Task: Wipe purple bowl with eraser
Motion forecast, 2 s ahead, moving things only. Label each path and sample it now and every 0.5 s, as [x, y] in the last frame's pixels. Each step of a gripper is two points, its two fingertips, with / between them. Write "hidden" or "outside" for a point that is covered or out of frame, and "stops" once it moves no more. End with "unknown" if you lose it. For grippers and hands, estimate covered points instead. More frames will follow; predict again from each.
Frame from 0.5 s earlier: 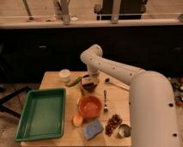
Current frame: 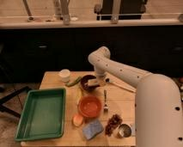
whiteboard eraser: [94, 84] [94, 80] [90, 79] [88, 82] [89, 84]
robot's right gripper: [100, 84]/[100, 83] [100, 80]/[100, 79] [96, 80]/[96, 79] [94, 82]/[93, 81] [96, 84]/[96, 83]

